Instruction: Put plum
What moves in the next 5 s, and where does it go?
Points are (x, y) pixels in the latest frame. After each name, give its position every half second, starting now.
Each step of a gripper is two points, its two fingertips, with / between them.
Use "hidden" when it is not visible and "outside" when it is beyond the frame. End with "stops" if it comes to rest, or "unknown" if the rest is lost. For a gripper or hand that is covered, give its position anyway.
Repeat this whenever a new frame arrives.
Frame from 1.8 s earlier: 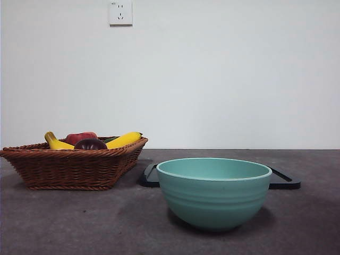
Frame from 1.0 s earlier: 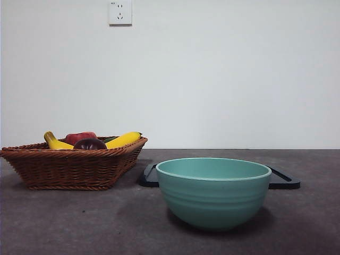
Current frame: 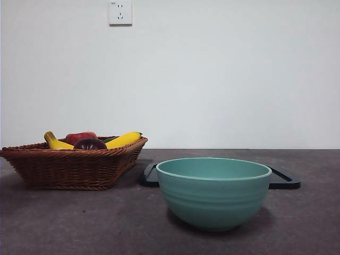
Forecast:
dark purple plum: (90, 156) (90, 156) (90, 156) (90, 156) (90, 156) (90, 156) (92, 143) (152, 108) (197, 135) (207, 183) (210, 186)
left gripper: outside outside (27, 2)/(63, 0) (45, 58)/(83, 49) (65, 124)/(103, 117) (73, 154)/(107, 150) (76, 140)/(107, 139) (134, 110)/(168, 100) (177, 137)/(215, 130) (189, 181)/(231, 182) (185, 128)/(230, 118)

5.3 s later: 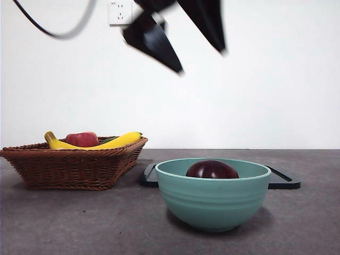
dark purple plum: (212, 187) (212, 187) (212, 187) (212, 187) (212, 187) (210, 185) (209, 170) (210, 155) stops
teal bowl: (214, 194) (214, 194) (214, 194) (214, 194) (213, 194) (211, 192) (210, 176) (211, 160) stops
left gripper: (182, 73)/(224, 53) (87, 21)/(123, 0) (64, 48)/(88, 0) (64, 48)/(88, 0) (64, 48)/(88, 0) (64, 48)/(88, 0) (66, 47)/(89, 0) stops
right gripper: outside outside outside (300, 46)/(330, 77) (237, 151)/(265, 159) (237, 173)/(248, 172) (235, 161)/(243, 161) (234, 151)/(240, 152) (228, 130)/(248, 133) (288, 0)/(308, 3) outside

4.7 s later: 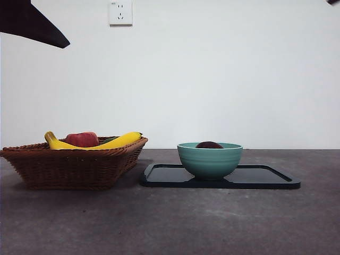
dark purple plum: (209, 156) (209, 156) (209, 156) (209, 156) (209, 156) (209, 156) (209, 156) (209, 156) (210, 155) (190, 76) (108, 22)
left gripper: (68, 45)/(90, 0) (68, 45)/(90, 0) (74, 41)/(97, 0) (134, 45)/(166, 8) (168, 89)/(201, 67) (191, 133)/(221, 127) (196, 141)/(225, 139) (198, 147)/(227, 146) (202, 150)/(225, 152) (182, 74)/(204, 68) (95, 17)/(119, 9)

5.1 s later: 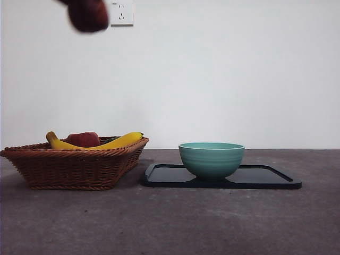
dark purple plum: (88, 14) (79, 130) (81, 157) stops
teal bowl: (211, 160) (211, 160) (211, 160) (211, 160) (211, 160) (211, 160) (211, 160) (211, 160) (211, 160) (213, 135) (223, 90)
left gripper: (74, 8)/(99, 0) (68, 122)/(93, 121) (75, 151)/(99, 152) (70, 118)/(99, 110) (57, 49)/(84, 22) (33, 26)/(56, 0) stops
right gripper: outside outside outside outside outside outside outside (247, 88)/(277, 102) (229, 143)/(252, 151) (238, 127)/(245, 128) (251, 79)/(259, 82)

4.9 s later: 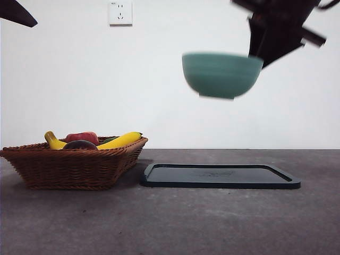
teal bowl: (222, 75) (225, 126) (220, 179) (219, 194) stops
left gripper: (35, 25)/(57, 0) (35, 25)/(57, 0) (35, 25)/(57, 0) (35, 25)/(57, 0) (35, 25)/(57, 0) (38, 17)/(60, 0) (44, 3)/(65, 0) (45, 3)/(65, 0) outside outside outside
right gripper: (250, 66)/(258, 70) (253, 112)/(262, 114) (248, 160)/(256, 157) (245, 127)/(269, 131) (275, 52)/(303, 67) (300, 0)/(325, 18) (295, 0)/(316, 10) stops

